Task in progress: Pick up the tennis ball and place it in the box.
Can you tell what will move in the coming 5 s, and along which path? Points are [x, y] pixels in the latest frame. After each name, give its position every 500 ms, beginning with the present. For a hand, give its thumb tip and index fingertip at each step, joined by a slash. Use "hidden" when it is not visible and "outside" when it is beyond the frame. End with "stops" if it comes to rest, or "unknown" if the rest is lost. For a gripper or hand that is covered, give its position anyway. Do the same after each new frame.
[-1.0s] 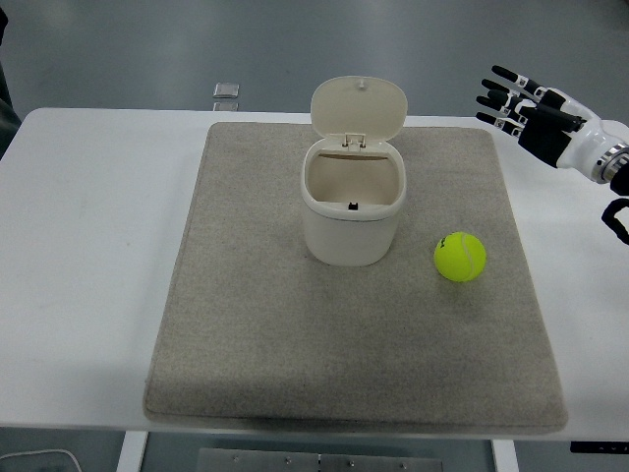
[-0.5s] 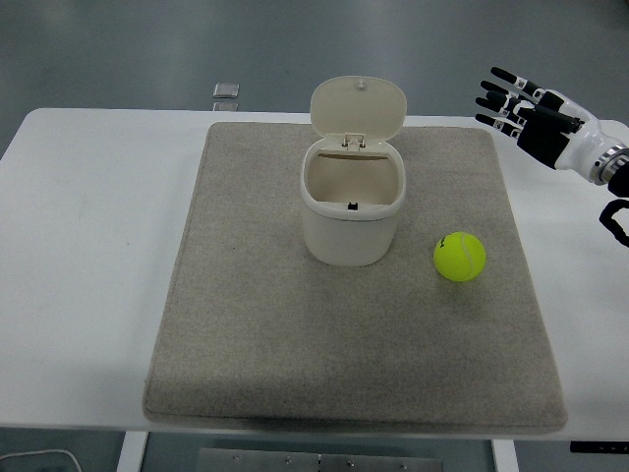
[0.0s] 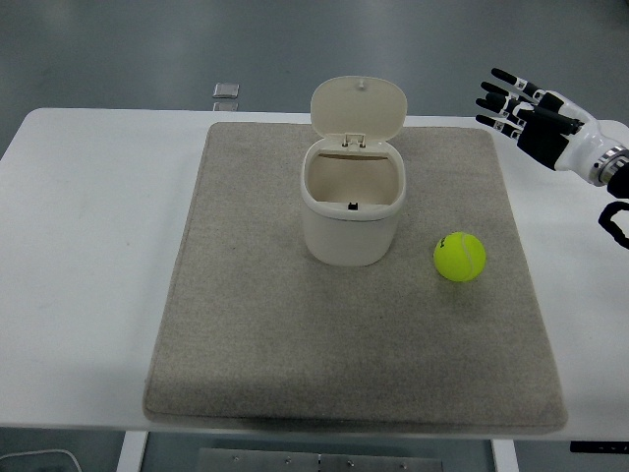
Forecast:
yellow tennis ball: [460, 257] [460, 257] [460, 257] [460, 257] [460, 257] [460, 257] [460, 257] [462, 257] [462, 255] [461, 225] [414, 170]
black and white robot hand: [518, 113]/[491, 71] [540, 114]/[510, 70] [510, 138]/[503, 87] [497, 189]/[477, 126] [487, 248]/[450, 187] [474, 276]/[435, 215] [463, 286]/[427, 227] [459, 287]/[426, 236] [456, 283]/[428, 241] [454, 256]/[426, 213] [409, 207]/[374, 159]

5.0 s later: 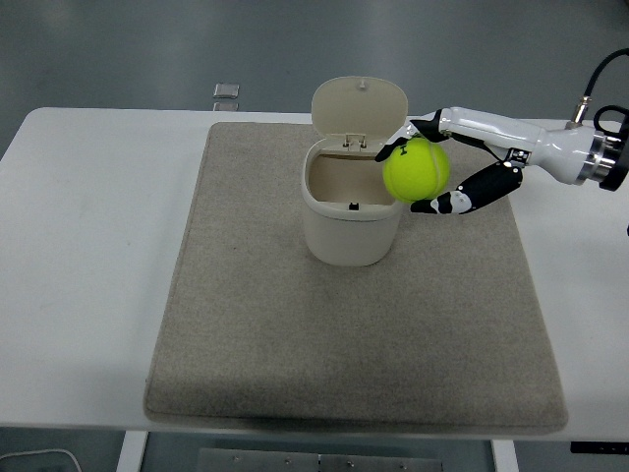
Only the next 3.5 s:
yellow tennis ball: [416, 170] [378, 164] [377, 159] [353, 196] [345, 196] stops
black and white robot hand: [411, 207]/[375, 159] [370, 198]/[341, 151] [368, 191]/[340, 142] [382, 192]/[348, 113] [447, 155]/[416, 80] [494, 128]/[469, 75] [519, 123]/[485, 83] [517, 120]/[484, 83]

